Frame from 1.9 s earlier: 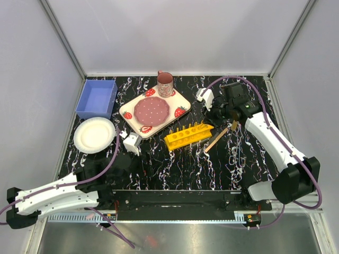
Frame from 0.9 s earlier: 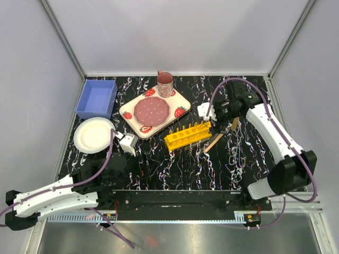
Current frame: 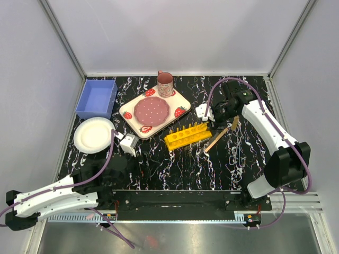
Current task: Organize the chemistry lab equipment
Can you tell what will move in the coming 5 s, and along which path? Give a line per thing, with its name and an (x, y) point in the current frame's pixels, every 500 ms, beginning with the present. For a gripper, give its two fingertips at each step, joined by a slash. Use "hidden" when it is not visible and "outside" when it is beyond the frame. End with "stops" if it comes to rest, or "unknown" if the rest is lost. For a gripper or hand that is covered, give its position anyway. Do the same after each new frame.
robot's left gripper: (144, 158)/(159, 163) (143, 158)/(159, 163) (143, 158)/(159, 164) (143, 158)/(159, 164) (143, 158)/(159, 163) (144, 158)/(159, 163) (143, 158)/(158, 163) (148, 160)/(163, 166) (179, 156)/(193, 164) (198, 155)/(207, 161) (198, 154)/(204, 159)
robot's right gripper: (207, 130)/(205, 122) (205, 125)/(204, 122) (205, 124)/(204, 121) (204, 122)/(204, 119) (203, 119)/(203, 117) (202, 118)/(202, 115) (201, 120)/(203, 111) (205, 117)/(211, 103) (220, 128)/(232, 121) (226, 124)/(238, 119) (228, 123)/(239, 119)

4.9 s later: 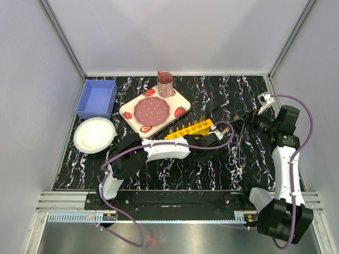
robot's left gripper: (198, 155)/(204, 160) (197, 153)/(203, 158) (195, 149)/(202, 154) (195, 148)/(199, 152) (196, 152)/(198, 155) (197, 154)/(198, 156) (196, 152)/(198, 153) (198, 156)/(199, 157) (202, 153)/(203, 154) stops
robot's right gripper: (228, 123)/(239, 119) (228, 123)/(238, 119) (228, 123)/(238, 120) (228, 123)/(239, 120) (229, 123)/(240, 120) (229, 123)/(240, 120) (227, 125)/(237, 121) (229, 120)/(236, 121) (214, 125)/(218, 128) (214, 118)/(216, 122) (212, 120)/(214, 121)

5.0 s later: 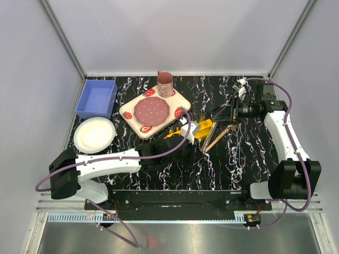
yellow test tube rack: (189, 134) (189, 134) (189, 134) (189, 134) (189, 134) (189, 134) (189, 135) (188, 136) (187, 138) (187, 140) (186, 142)
glass test tube: (209, 136) (207, 134) (201, 122) (191, 122) (189, 122) (188, 122) (187, 125) (188, 129) (187, 131) stops
robot's left gripper: (201, 154)/(203, 155) (181, 150)/(195, 157) (143, 154)/(157, 157) (139, 162)/(153, 162) (139, 163)/(154, 163) (139, 163)/(154, 163) (139, 163)/(153, 163) (139, 163)/(154, 163) (141, 162)/(155, 162) (145, 161)/(159, 164) (148, 161)/(162, 164)
robot's right gripper: (213, 120)/(214, 121) (212, 114)/(214, 114) (203, 103)/(205, 102) (187, 108)/(189, 106) (184, 109)/(185, 106) (183, 112)/(185, 110) (184, 118)/(185, 116) (183, 122)/(184, 119) (183, 124)/(184, 121) (185, 126)/(186, 124) (184, 127)/(185, 125)

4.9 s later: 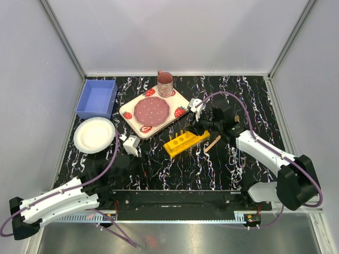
yellow test tube rack: (186, 142) (186, 142) (186, 141) (188, 139) (190, 138) stops
robot's left gripper: (148, 161)/(162, 164) (149, 161)/(163, 165) (155, 162)/(169, 170) (169, 166)/(177, 171) (176, 161)/(180, 162) (176, 161)/(177, 161) (173, 157)/(175, 157) (172, 150)/(173, 150) (161, 154)/(173, 155) (173, 149)/(186, 158) (185, 150)/(193, 157)
robot's right gripper: (184, 127)/(186, 125) (183, 134)/(187, 125) (186, 134)/(189, 116) (210, 137)/(217, 120) (215, 131)/(225, 123) (216, 129)/(226, 121) (218, 128)/(227, 121) (218, 128)/(227, 120) stops

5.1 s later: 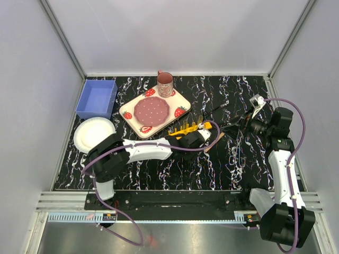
robot's left gripper: (187, 150)/(193, 156) (189, 149)/(194, 155) (188, 146)/(193, 152) (188, 147)/(192, 151) (190, 149)/(191, 150) (186, 156)/(187, 157) (188, 159)/(189, 160) (189, 155)/(190, 156) stops
robot's right gripper: (221, 128)/(230, 120) (222, 128)/(231, 120) (222, 127)/(231, 119) (223, 127)/(232, 119) (223, 127)/(232, 119) (223, 128)/(231, 120) (223, 128)/(228, 121) (208, 134)/(211, 131) (198, 134)/(202, 134) (198, 130)/(200, 131) (198, 130)/(199, 130)

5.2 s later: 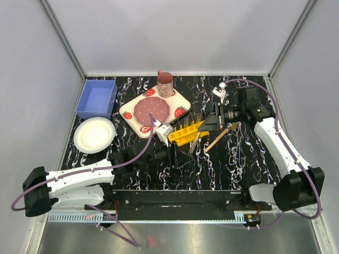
glass test tube: (195, 141) (191, 133) (183, 126) (179, 125) (179, 127) (179, 129) stops
robot's left gripper: (186, 153)/(192, 158) (145, 145)/(160, 147) (132, 154)/(147, 155) stops
robot's right gripper: (198, 129)/(199, 129) (192, 122)/(193, 121) (182, 120)/(182, 118) (177, 117)/(178, 115) (177, 118)/(178, 116) (178, 122)/(179, 120) (178, 125)/(179, 123) (178, 127)/(179, 124) (178, 129)/(179, 126) (177, 130)/(179, 127) (175, 129)/(179, 117)

